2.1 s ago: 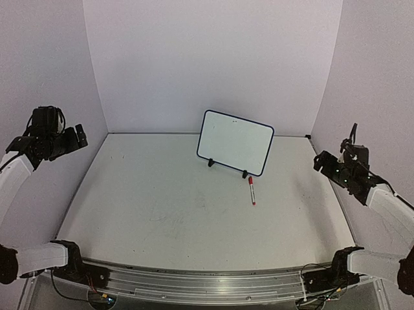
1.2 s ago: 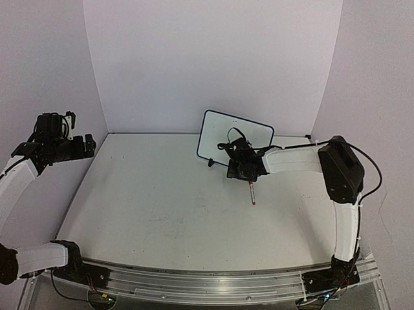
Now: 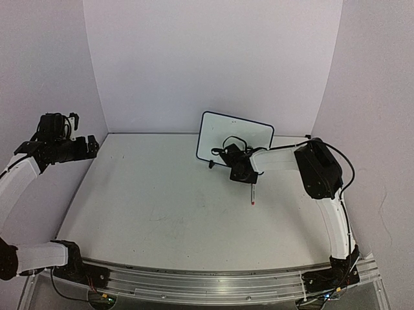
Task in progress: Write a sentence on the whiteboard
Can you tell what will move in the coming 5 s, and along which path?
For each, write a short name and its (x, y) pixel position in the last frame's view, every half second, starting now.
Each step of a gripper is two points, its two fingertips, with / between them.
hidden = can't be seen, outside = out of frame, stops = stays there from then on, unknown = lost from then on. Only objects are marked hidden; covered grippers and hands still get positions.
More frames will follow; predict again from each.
blue-framed whiteboard: (234, 143) (221, 155) (211, 166) (207, 177) stops
white marker pen: (253, 192) (253, 192) (253, 192) hidden (253, 192) (253, 192) (257, 191) (262, 190) (269, 167) (237, 178) (213, 190)
red marker cap: hidden hidden hidden hidden (253, 180) (253, 180) (257, 180) (261, 179) (263, 150) (224, 162) (196, 175)
left gripper: (98, 145)/(99, 147) (100, 146)/(100, 149) (100, 147)/(100, 149) (101, 147)/(101, 150) (101, 147)/(101, 150) (102, 147)/(102, 149) (104, 148)/(104, 150) (106, 148)/(106, 151) (134, 146)/(134, 149) (174, 150)/(174, 153) (195, 165)/(194, 168)
right gripper: (234, 167)/(232, 169) (230, 178)/(229, 181) (230, 191)/(230, 195) (237, 203)/(236, 208) (260, 197)/(260, 201) (254, 196)/(253, 201) (258, 195)/(257, 200) (261, 195)/(261, 198) (272, 177)/(272, 180) (246, 189)/(247, 192) (224, 199)/(225, 203)

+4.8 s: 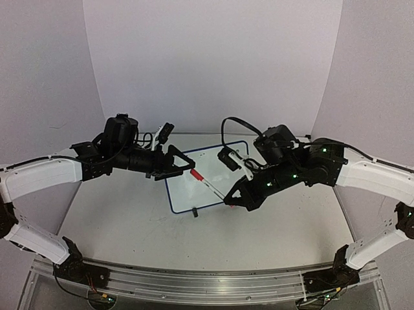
white marker pen: (213, 190) (213, 190) (212, 189) (211, 175) (208, 162) (207, 159) (207, 159) (208, 161) stops
red marker cap: (197, 175) (196, 176) (197, 174) (190, 164) (186, 154) (184, 150) (185, 150) (187, 153) stops
left gripper: (194, 163)/(193, 167) (196, 167)/(195, 170) (199, 167)/(197, 170) (190, 156)/(190, 159) (184, 146)/(184, 149) (182, 142)/(183, 146) (183, 142)/(184, 145) (185, 145)/(186, 148) stops
right gripper: (224, 199)/(225, 203) (224, 199)/(224, 202) (223, 200)/(224, 204) (214, 185)/(214, 189) (206, 160)/(205, 164) (201, 158)/(200, 162) (200, 159)/(199, 163) (199, 160)/(198, 163) (200, 160)/(199, 163) stops

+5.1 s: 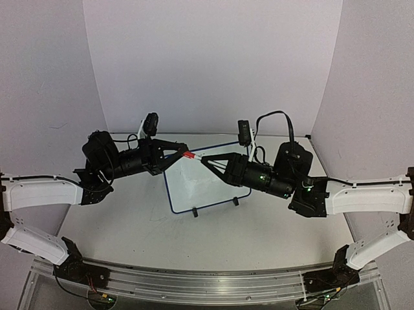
white marker pen: (210, 162) (209, 160) (209, 161) (209, 165) (217, 167) (233, 168) (242, 173) (241, 180) (238, 178) (225, 175) (213, 172)
red marker cap: (188, 154) (187, 153) (187, 154) (185, 158) (175, 170) (156, 192) (146, 208) (154, 214) (163, 217) (165, 216) (167, 215)
left gripper: (186, 146)/(187, 149) (189, 149)/(190, 158) (189, 151)/(190, 158) (189, 154)/(189, 158) (179, 166)/(179, 171) (160, 189)/(159, 194) (150, 206)/(148, 210) (154, 210)/(152, 214) (158, 202)/(157, 206) (162, 188)/(161, 192) (166, 173)/(165, 177)
right gripper: (202, 158)/(201, 161) (202, 156)/(201, 160) (202, 157)/(200, 161) (201, 161)/(200, 165) (210, 164)/(209, 168) (229, 165)/(228, 169) (238, 171)/(238, 174) (237, 177)/(236, 181) (235, 176)/(234, 179) (222, 173)/(221, 177) (208, 171)/(208, 174)

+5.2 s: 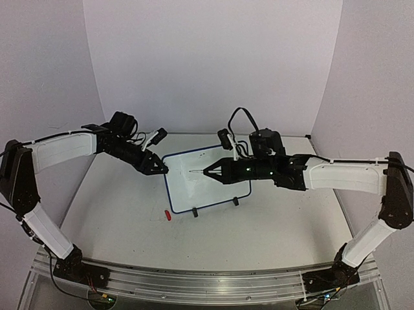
white marker pen: (208, 171) (199, 168) (191, 167) (190, 166) (189, 166) (190, 167) (190, 167) (189, 166) (190, 171) (191, 176) (193, 180)
right gripper: (204, 170)/(204, 173) (194, 167)/(194, 170) (185, 166)/(185, 169) (185, 165)/(185, 168) (185, 164)/(185, 167) (186, 166)/(186, 169) (186, 165)/(186, 169) (185, 164)/(184, 167) (186, 169)/(185, 172) (187, 174)/(187, 177) (189, 178)/(189, 181)

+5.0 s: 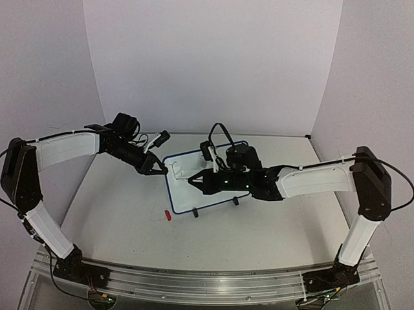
white marker pen: (193, 180) (197, 173) (197, 175) (196, 177) (197, 175) (199, 170) (202, 167) (202, 170) (202, 172) stops
right gripper: (188, 179)/(188, 182) (193, 172)/(193, 175) (192, 174)/(192, 177) (191, 176)/(191, 179) (192, 173)/(192, 177) (195, 168)/(195, 171) (198, 165)/(198, 169) (198, 169)/(198, 172) (197, 171)/(197, 174) stops

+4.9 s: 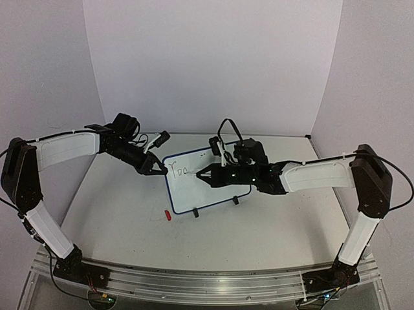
white marker pen: (201, 174) (202, 172) (204, 170) (204, 169) (206, 172) (208, 171) (211, 168) (209, 167) (208, 167) stops
right gripper: (197, 173)/(197, 176) (198, 171)/(198, 174) (199, 169)/(199, 172) (200, 168)/(200, 171) (201, 171)/(201, 174) (203, 170)/(203, 173) (206, 166)/(206, 170) (204, 165)/(204, 169) (203, 166)/(203, 169) stops

